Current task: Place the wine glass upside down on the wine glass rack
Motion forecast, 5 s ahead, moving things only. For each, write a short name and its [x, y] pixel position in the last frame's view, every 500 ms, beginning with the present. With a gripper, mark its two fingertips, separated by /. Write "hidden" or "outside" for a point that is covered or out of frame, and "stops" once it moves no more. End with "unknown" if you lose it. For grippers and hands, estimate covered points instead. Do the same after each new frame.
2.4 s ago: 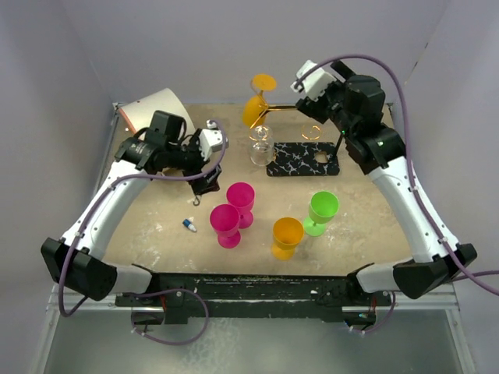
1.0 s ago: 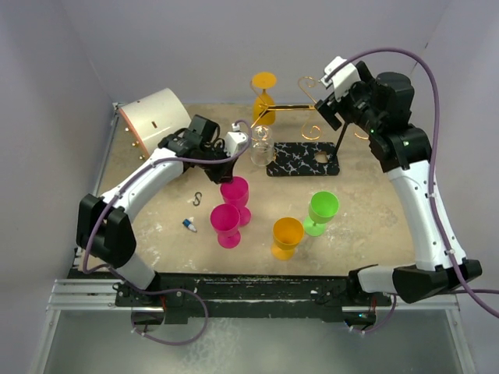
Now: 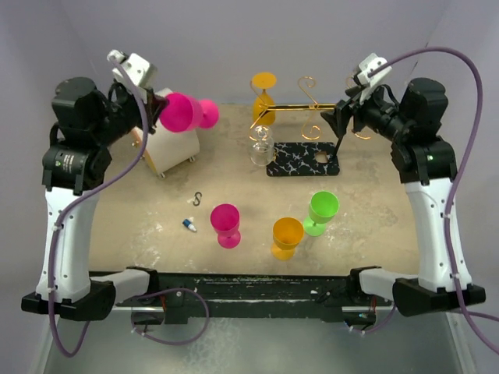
pink wine glass: [186, 112] [202, 97] [218, 92] [236, 87] [271, 78] [302, 66] [320, 52] [342, 60] [346, 71] [339, 82] [325, 94]
robot's left gripper: [169, 100]/[169, 100] [198, 66]/[198, 66] [206, 64]/[206, 64] [214, 72]/[214, 72] [197, 77]/[214, 94] [147, 78]/[178, 94] [153, 84]/[183, 100] [165, 89]/[192, 103] [169, 90]/[194, 104] [168, 91]/[194, 105] [167, 95]/[193, 109]
robot's right gripper: [322, 111]/[345, 91] [282, 102]/[294, 89] [263, 98]/[270, 94] [267, 94]/[267, 94] [305, 78]/[306, 78] [347, 68]/[347, 68] [365, 40]/[365, 40] [376, 46]/[376, 46] [367, 56]/[367, 56] [355, 67]/[355, 67] [336, 75]/[336, 74]

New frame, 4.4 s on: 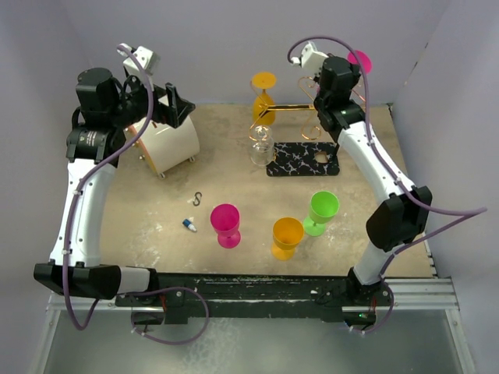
pink wine glass: [341, 80] [326, 93] [315, 98] [306, 100] [299, 98] [296, 98] [301, 99] [302, 101] stops
robot's left gripper: [168, 91]/[194, 104] [168, 95]/[193, 109] [167, 96]/[193, 111] [167, 96]/[193, 111] [167, 96]/[192, 111] [163, 95]/[189, 110] [163, 96]/[190, 110] [162, 95]/[189, 110] [162, 98]/[189, 113] stops
robot's right gripper: [357, 65]/[357, 65] [338, 75]/[338, 74] [328, 78]/[328, 78] [315, 79]/[315, 79] [306, 80]/[306, 80] [306, 76]/[306, 76] [311, 79]/[311, 79] [317, 77]/[318, 76] [318, 83]/[319, 81] [319, 85]/[321, 81] [328, 86]/[331, 80]

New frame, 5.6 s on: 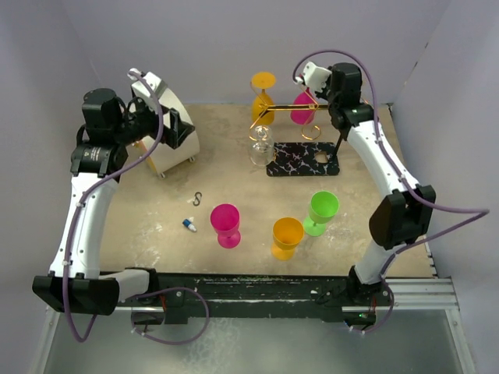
pink wine glass: [226, 224] [226, 224] [226, 224] [223, 219] [220, 196] [218, 173] [224, 140] [247, 101] [261, 87] [265, 85] [262, 83]
robot's left gripper: [171, 109]/[194, 126] [213, 166]/[221, 192] [228, 196]/[228, 214] [227, 211]/[227, 211] [222, 197]/[222, 197] [215, 164]/[215, 164] [219, 126]/[219, 126] [240, 78]/[240, 78] [251, 72]/[251, 72] [250, 67]/[250, 67] [251, 68]/[251, 68]
robot's right gripper: [345, 86]/[351, 78] [336, 84]/[357, 65] [323, 101]/[343, 79] [326, 104]/[345, 82] [331, 118]/[353, 92] [337, 120]/[361, 91] [329, 110]/[352, 77] [311, 90]/[329, 71] [297, 93]/[307, 89] [303, 86]/[312, 84] [296, 86]/[304, 83]

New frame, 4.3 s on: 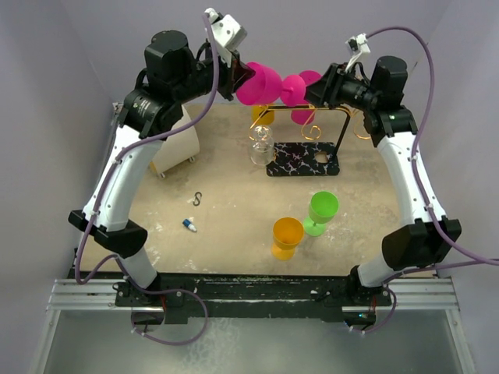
pink wine glass: [267, 86] [263, 83] [263, 84] [267, 86] [282, 80] [344, 46] [403, 68] [406, 94] [378, 95] [363, 96] [351, 96]
robot's left gripper: [255, 71]/[255, 71] [249, 66]/[249, 66] [252, 69]/[252, 69] [254, 73]/[254, 73] [235, 66]/[255, 86] [200, 56]/[230, 81] [197, 60]/[228, 85] [198, 61]/[228, 86] [195, 64]/[225, 89] [187, 64]/[217, 88] [188, 64]/[218, 89]
robot's right gripper: [298, 92]/[306, 90] [301, 84]/[309, 81] [294, 91]/[299, 89] [290, 91]/[290, 91] [314, 80]/[314, 80] [388, 42]/[388, 42] [441, 58]/[442, 58] [422, 74]/[422, 74] [382, 77]/[382, 76] [365, 78]/[365, 78] [358, 77]/[358, 77]

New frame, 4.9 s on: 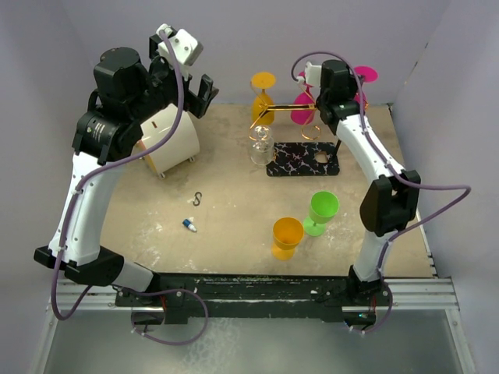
robot's left gripper: [188, 64]/[217, 88] [189, 66]/[218, 90] [189, 67]/[218, 92] [189, 67]/[217, 92] [189, 67]/[217, 91] [189, 68]/[218, 92] [189, 70]/[217, 94] [187, 68]/[216, 93] [188, 71]/[217, 95] [193, 79]/[220, 103] [198, 90]/[222, 114]
robot's right gripper: [361, 76]/[361, 76] [354, 75]/[354, 75] [351, 72]/[351, 72] [352, 71]/[352, 71] [359, 73]/[359, 73] [360, 78]/[361, 77] [360, 82]/[362, 79] [361, 86]/[363, 82] [363, 89]/[368, 83] [368, 93]/[379, 83] [336, 142]/[349, 122]

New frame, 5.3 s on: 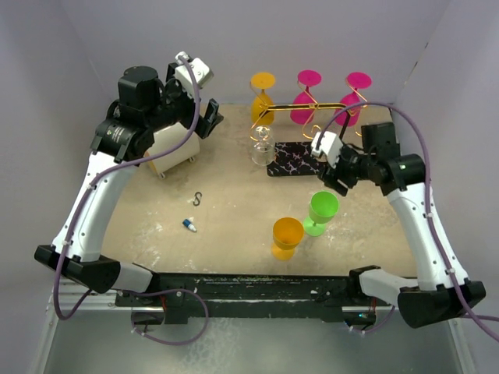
green wine glass: [321, 211] [321, 211] [321, 211] [325, 195] [319, 169] [307, 142] [296, 118] [296, 118] [293, 121] [284, 113] [288, 112]
robot's left gripper: [199, 93]/[223, 116] [197, 96]/[221, 119] [198, 97]/[221, 119] [199, 97]/[221, 119] [201, 100]/[222, 123] [215, 105]/[231, 121] [252, 120]/[261, 127] [258, 119]/[261, 121] [258, 119]/[258, 119] [244, 108]/[244, 108] [250, 92]/[250, 92]
robot's right gripper: [325, 184]/[333, 165] [321, 198]/[327, 183] [322, 199]/[327, 189] [328, 186]/[328, 186] [325, 156]/[325, 156] [318, 117]/[318, 117] [315, 100]/[315, 99] [315, 100]/[315, 100] [313, 106]/[314, 105] [320, 120]/[335, 96] [363, 89]/[390, 76]

